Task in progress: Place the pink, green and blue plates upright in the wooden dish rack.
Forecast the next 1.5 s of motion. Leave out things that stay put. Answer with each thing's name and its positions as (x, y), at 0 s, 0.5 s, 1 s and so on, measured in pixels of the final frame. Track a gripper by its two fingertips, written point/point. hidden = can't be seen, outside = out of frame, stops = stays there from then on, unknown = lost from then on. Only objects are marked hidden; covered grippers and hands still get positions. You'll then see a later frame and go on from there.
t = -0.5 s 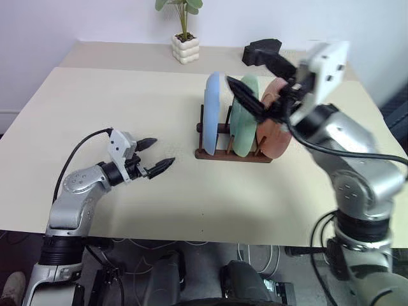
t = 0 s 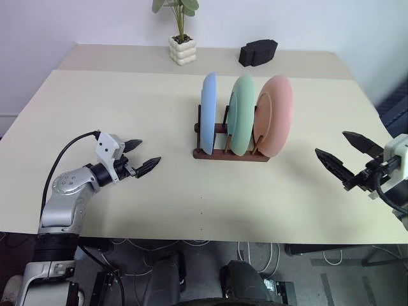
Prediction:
left gripper: (143, 141)/(161, 157) (148, 147)/(166, 163) (150, 150)/(168, 166) (151, 148)/(170, 164)
right gripper: (316, 149)/(342, 132) (315, 165)/(340, 153) (308, 163)/(333, 151) (303, 162)/(328, 150)

